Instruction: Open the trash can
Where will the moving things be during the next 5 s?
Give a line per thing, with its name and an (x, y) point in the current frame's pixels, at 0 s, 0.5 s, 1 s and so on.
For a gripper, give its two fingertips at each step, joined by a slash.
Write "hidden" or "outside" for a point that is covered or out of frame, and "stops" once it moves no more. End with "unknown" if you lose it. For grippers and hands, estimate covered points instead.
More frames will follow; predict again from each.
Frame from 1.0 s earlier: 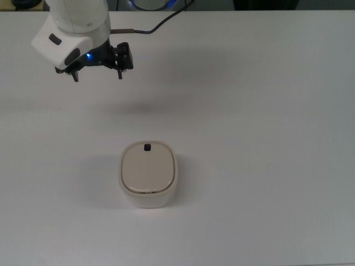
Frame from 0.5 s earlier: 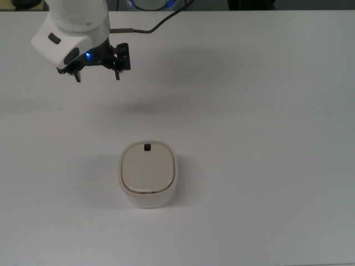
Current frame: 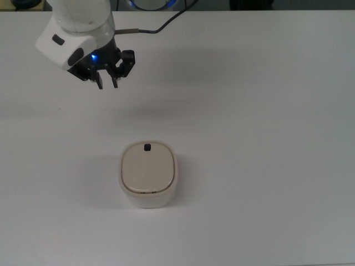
white trash can lid: (148, 167) (148, 167) (149, 169) (150, 172) (149, 181) stops
gripper: (103, 88)/(116, 86) (127, 127)/(128, 127) (146, 158)/(147, 158) (141, 154)/(142, 154) (109, 103)/(112, 103) (86, 87)/(111, 85) (75, 85)/(115, 81) (74, 81)/(114, 78) (76, 76)/(116, 72) (72, 75)/(112, 72) (72, 75)/(112, 72)

